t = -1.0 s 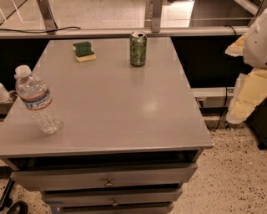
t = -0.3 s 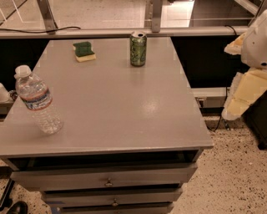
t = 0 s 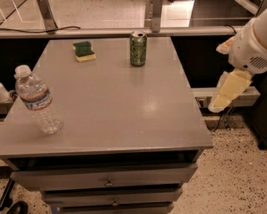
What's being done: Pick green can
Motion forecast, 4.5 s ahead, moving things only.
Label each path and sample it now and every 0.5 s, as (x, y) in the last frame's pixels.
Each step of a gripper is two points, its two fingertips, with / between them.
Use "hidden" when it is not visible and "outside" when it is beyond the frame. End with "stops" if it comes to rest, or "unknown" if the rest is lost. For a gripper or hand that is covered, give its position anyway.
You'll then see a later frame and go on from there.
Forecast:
green can: (138, 49) (138, 49) (138, 49) (138, 49) (138, 49) (138, 49) (138, 49) (137, 46) (137, 43) (133, 37)
robot gripper: (212, 109)/(218, 49) (195, 93)/(207, 45) (179, 80)/(193, 43) (162, 69)/(177, 42) (148, 62)/(162, 41) (139, 61)/(151, 39) (133, 58)/(144, 38) (132, 51)/(140, 36) (131, 44)/(137, 34) (127, 38)/(133, 27)

